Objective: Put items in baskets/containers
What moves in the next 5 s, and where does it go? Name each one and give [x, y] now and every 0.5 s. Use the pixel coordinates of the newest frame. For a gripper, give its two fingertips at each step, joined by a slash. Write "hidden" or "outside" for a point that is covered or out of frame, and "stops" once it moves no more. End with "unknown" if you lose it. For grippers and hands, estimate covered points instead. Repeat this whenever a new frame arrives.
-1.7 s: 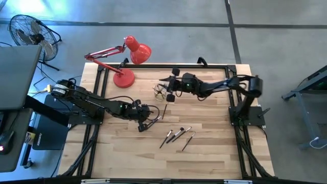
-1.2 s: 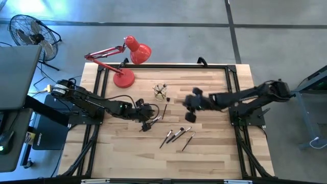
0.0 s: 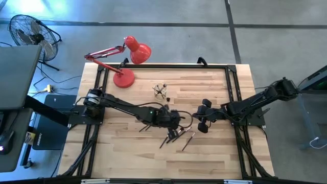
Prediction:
black makeup brush with silver ferrule: [166, 139] [166, 140] [166, 141] [167, 142] [167, 142] [167, 142] [166, 141] [165, 137] [164, 133] [163, 131] [163, 129]
thin black makeup brush: [182, 134] [182, 134] [182, 134] [182, 134] [182, 135] [181, 135] [182, 135] [183, 136] [184, 137] [185, 139] [186, 141]
robot's left gripper: [177, 121]/[177, 121] [175, 124]/[176, 126] [172, 127]/[174, 130] [172, 129]/[173, 132] [170, 132]/[172, 135] [171, 134]/[172, 137] [172, 136]/[173, 139] [171, 134]/[173, 136] [171, 129]/[171, 129] stops

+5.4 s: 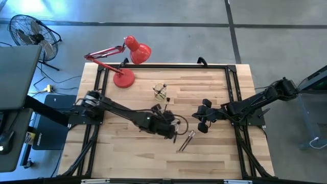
black makeup brush with silver ferrule: [166, 121] [163, 109] [160, 97] [158, 88] [160, 88] stops
robot's left gripper: [170, 116]/[170, 116] [165, 110]/[165, 110] [157, 90]/[157, 90] [162, 81]/[162, 81] [164, 81]/[164, 81] [164, 81]/[164, 81] [168, 80]/[168, 80] [168, 82]/[168, 82] [167, 81]/[169, 83] [167, 80]/[168, 84] [154, 101]/[155, 101]

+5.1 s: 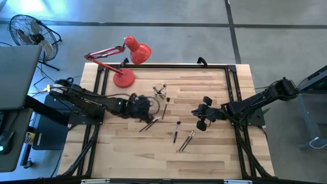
long fluffy black makeup brush: [166, 108] [166, 108] [166, 108] [166, 108] [166, 108] [166, 109] [174, 109] hidden hidden [167, 90] [159, 88]
robot's left gripper: [151, 105]/[151, 105] [137, 114]/[137, 114] [139, 113]/[139, 113] [139, 113]/[139, 113] [139, 113]/[139, 113] [139, 113]/[139, 113] [139, 113]/[139, 113] [139, 113]/[139, 113] [141, 113]/[141, 113] stops
robot's right gripper: [191, 112]/[191, 112] [191, 112]/[191, 112] [177, 106]/[177, 106] [166, 101]/[167, 100] [166, 99]/[170, 96] [166, 101]/[170, 98] [168, 105]/[168, 104] [174, 101]/[174, 101] [178, 98]/[178, 97] [166, 87]/[166, 87] [156, 83]/[156, 83]

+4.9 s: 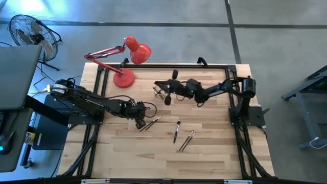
thin dark-tipped makeup brush: [154, 123] [154, 123] [154, 123] [154, 123] [154, 123] [154, 123] [154, 123] [154, 123] [154, 122] [154, 120] [159, 117]
robot's left gripper: [143, 114]/[143, 114] [144, 114]/[144, 114] [144, 114]/[144, 114] [147, 114]/[147, 114] [156, 114]/[156, 115] [161, 114]/[162, 117] [164, 112]/[167, 115] [161, 113]/[163, 116] [162, 114]/[162, 115] [162, 116]/[162, 116] [172, 112]/[172, 112]
robot's right gripper: [156, 83]/[156, 83] [159, 83]/[159, 82] [159, 83]/[161, 78] [174, 87]/[176, 83] [191, 108]/[191, 108] [192, 111]/[192, 111] stops

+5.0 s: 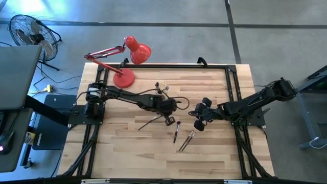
thin dark-tipped makeup brush: [159, 117] [166, 106] [165, 87] [161, 86] [161, 89] [161, 90] hidden hidden [161, 91] stops
robot's left gripper: [172, 112]/[172, 112] [172, 100]/[172, 100] [166, 80]/[166, 80] [163, 77]/[163, 77] [164, 84]/[164, 84] [166, 82]/[168, 85] [172, 90]/[174, 94] [161, 103]/[163, 107] [162, 110]/[164, 114] [150, 116]/[150, 117] [150, 108]/[150, 108]

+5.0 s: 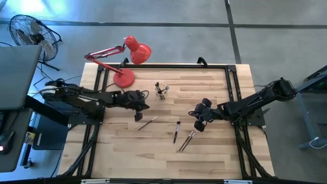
thin black makeup brush: [186, 141] [186, 141] [186, 141] [186, 141] [186, 141] [186, 141] [186, 141] [184, 137] [181, 134] [178, 130] [172, 109]
thin black makeup brush: [189, 142] [189, 142] [189, 142] [189, 142] [189, 142] [189, 142] [189, 142] [195, 140] [203, 139] [211, 137] [218, 133]
robot's left gripper: [150, 108]/[150, 108] [150, 107]/[150, 107] [144, 114]/[144, 114] [142, 117]/[142, 117] stops
robot's right gripper: [191, 115]/[191, 114] [189, 115]/[190, 115] [186, 127]/[186, 127] [192, 132]/[193, 132] [192, 130]/[196, 129] [192, 130]/[195, 130] [192, 130]/[195, 129] [191, 131]/[194, 131] [186, 126]/[186, 126] [176, 116]/[176, 116] [167, 89]/[167, 89]

